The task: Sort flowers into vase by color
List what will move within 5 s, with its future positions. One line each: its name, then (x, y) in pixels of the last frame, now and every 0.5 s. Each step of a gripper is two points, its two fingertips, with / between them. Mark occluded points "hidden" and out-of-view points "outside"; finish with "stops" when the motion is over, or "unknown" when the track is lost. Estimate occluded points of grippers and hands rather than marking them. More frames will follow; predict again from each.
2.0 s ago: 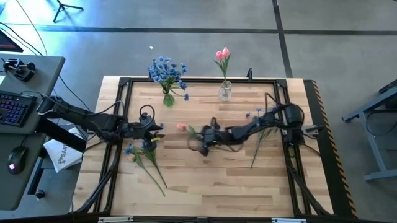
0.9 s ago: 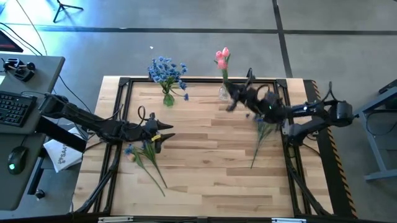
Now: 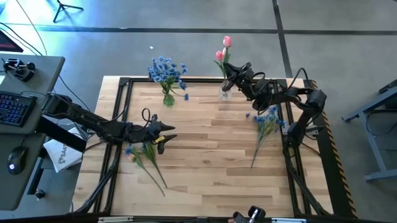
pink tulip: (226, 59) (227, 58) (227, 62) (225, 68) stops
blue flower sprig: (264, 129) (264, 129) (264, 129) (264, 129) (264, 129) (264, 129) (264, 129) (260, 128) (236, 124) (213, 120) (194, 117)
robot's left gripper: (175, 129)/(177, 135) (175, 129)/(177, 135) (175, 129)/(177, 135) (175, 129)/(177, 135) (175, 128)/(177, 134) (176, 128)/(178, 134) (178, 132)/(180, 138) (182, 134)/(183, 141) (182, 134)/(183, 141) (184, 138)/(185, 145) (184, 140)/(184, 148)
robot's right gripper: (224, 64)/(224, 63) (228, 60)/(228, 59) (222, 65)/(225, 62) (224, 78)/(229, 72) (242, 110)/(246, 106) (249, 141)/(253, 139) (256, 145)/(262, 143) (254, 142)/(263, 140) (253, 140)/(255, 139) (222, 138)/(222, 138) (200, 135)/(200, 135)

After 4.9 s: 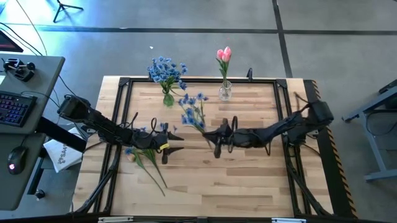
blue flower sprig: (195, 116) (192, 118) (189, 120) (188, 123) (187, 134) (176, 117) (158, 82) (148, 71) (145, 68) (155, 70) (156, 72)
robot's left gripper: (184, 141)/(184, 148) (187, 137)/(187, 145) (194, 134)/(193, 143) (199, 136)/(199, 140) (196, 138)/(196, 138) (182, 124)/(182, 124) (165, 91)/(165, 91) (160, 78)/(160, 78) (161, 78)/(161, 78) (166, 83)/(166, 83) (162, 86)/(165, 90)
robot's right gripper: (203, 135)/(203, 135) (195, 135)/(195, 135) (191, 134)/(191, 134) (191, 136)/(191, 136) (193, 146)/(193, 139) (205, 155)/(205, 147) (207, 149)/(208, 142) (206, 149)/(208, 141) (206, 147)/(207, 139) (205, 142)/(207, 135) (205, 143)/(206, 136)

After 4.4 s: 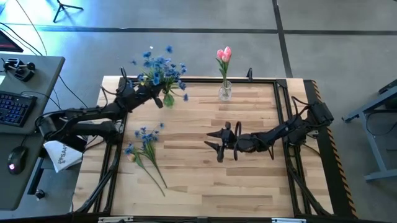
blue flower sprig: (154, 70) (156, 71) (157, 73) (158, 74) (157, 80) stops
blue flower sprig: (150, 149) (150, 149) (150, 149) (150, 149) (150, 149) (150, 149) (150, 149) (150, 149) (163, 146) (187, 142) (200, 132)
robot's left gripper: (165, 82)/(165, 82) (162, 86)/(165, 88) (157, 92)/(160, 95) (151, 106)/(154, 108) (144, 123)/(146, 125) (141, 138)/(143, 140) (145, 162)/(147, 164) (147, 159)/(155, 163) (152, 156)/(156, 158) (180, 153)/(180, 153) (196, 134)/(196, 134)
robot's right gripper: (205, 142)/(207, 135) (204, 143)/(206, 136) (205, 143)/(207, 136) (205, 143)/(207, 136) (205, 143)/(207, 136) (205, 144)/(207, 137) (206, 144)/(208, 137) (206, 145)/(208, 137) (206, 145)/(208, 138) (219, 150)/(221, 143) (207, 150)/(209, 143)

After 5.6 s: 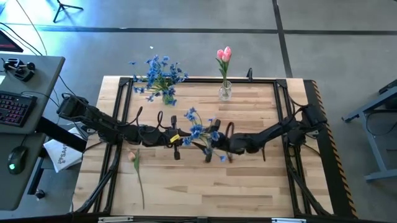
blue flower sprig: (200, 134) (193, 144) (197, 137) (220, 132) (220, 130) (218, 131) (184, 122) (150, 111) (144, 101) (148, 95) (151, 88)
robot's left gripper: (196, 136)/(196, 136) (195, 133)/(196, 136) (190, 132)/(191, 139) (193, 132)/(194, 139) (208, 133)/(210, 140) (214, 132)/(215, 136) (195, 130)/(195, 130) (156, 104)/(156, 105) (156, 95)/(156, 95) (159, 87)/(159, 87) (161, 81)/(161, 81)
robot's right gripper: (192, 142)/(196, 130) (187, 139)/(189, 134) (191, 135)/(192, 134) (209, 133)/(209, 133) (207, 128)/(207, 128) (206, 130)/(207, 130) (213, 139)/(215, 131) (207, 149)/(209, 142) (205, 147)/(206, 140) stops

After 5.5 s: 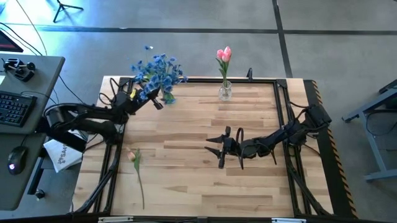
blue flower sprig: (159, 75) (158, 74) (162, 72) (165, 76) (166, 78) (166, 78) (166, 79) (165, 81) (164, 83) (164, 85) (163, 92)
blue flower sprig: (155, 81) (154, 78) (156, 81) (159, 81) (161, 82) (161, 81) (161, 81) (160, 82) (160, 83) (159, 84) (158, 92)
green vase with blue flowers: (167, 82) (166, 81) (166, 79) (168, 81) (169, 82) (169, 82) (168, 83) (168, 84) (168, 87) (169, 91) (168, 98)
robot's left gripper: (163, 81)/(163, 81) (163, 80)/(163, 80) (164, 83)/(164, 83) (168, 83)/(168, 84) (170, 81)/(170, 82) (169, 81)/(170, 81) (169, 81)/(170, 81) (171, 82)/(171, 83) (172, 85)/(173, 86) (171, 87)/(171, 88) (168, 99)/(168, 99)
robot's right gripper: (205, 147)/(206, 141) (205, 147)/(206, 141) (205, 147)/(206, 141) (205, 147)/(206, 141) (204, 146)/(206, 140) (191, 120)/(195, 111) (182, 97)/(186, 88) (180, 91)/(184, 82) (180, 88)/(182, 83) (177, 96)/(178, 93) (173, 111)/(173, 108)

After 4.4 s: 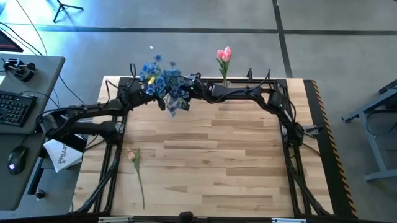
blue flower sprig: (164, 84) (164, 91) (161, 96) (159, 99) (158, 99) (156, 98) (158, 97) (168, 96) (177, 94) (175, 92) (174, 90)
blue flower sprig: (159, 83) (159, 91) (156, 94) (156, 94) (153, 94) (147, 93) (151, 94) (164, 95) (173, 96) (172, 94) (171, 92)
green vase with blue flowers: (169, 90) (168, 97) (166, 101) (164, 102) (162, 102) (160, 101) (161, 101) (170, 101) (179, 100) (177, 98) (177, 97)
robot's left gripper: (172, 87)/(172, 88) (168, 97)/(168, 97) (166, 101)/(167, 104) (160, 101)/(162, 106) (154, 100)/(158, 107) (138, 98)/(143, 104) (144, 109)/(148, 114) (162, 105)/(165, 112) (174, 109)/(176, 117) (176, 114)/(177, 122) (162, 124)/(163, 132)
robot's right gripper: (178, 94)/(179, 91) (173, 110)/(173, 107) (176, 119)/(177, 116) (185, 123)/(186, 120) (196, 124)/(198, 120) (197, 125)/(199, 121) (196, 127)/(197, 123) (189, 123)/(191, 114) (176, 114)/(181, 105) (177, 106)/(180, 101) (179, 102)/(180, 102)

